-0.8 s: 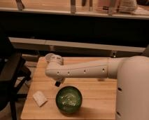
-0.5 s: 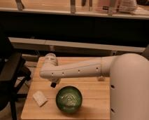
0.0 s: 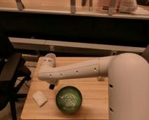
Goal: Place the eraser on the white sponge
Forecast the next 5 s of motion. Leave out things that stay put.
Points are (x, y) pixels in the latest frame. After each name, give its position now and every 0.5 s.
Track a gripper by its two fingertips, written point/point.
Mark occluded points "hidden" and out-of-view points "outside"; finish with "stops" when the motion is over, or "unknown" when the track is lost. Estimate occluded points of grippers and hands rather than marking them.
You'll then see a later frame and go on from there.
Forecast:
black eraser: (52, 87) (50, 88) (48, 90) (45, 93) (43, 95) (41, 97) (40, 99) (41, 100) (41, 101) (41, 101) (42, 102)
robot's right gripper: (53, 84)/(52, 83) (51, 86)/(50, 85) (48, 88)/(47, 88) (47, 90)/(46, 90) (44, 93)/(43, 92) (41, 95)/(40, 95) (41, 97)/(39, 97) (42, 98)/(40, 97) (42, 98)/(41, 98) (43, 99)/(41, 98) (44, 100)/(42, 98)

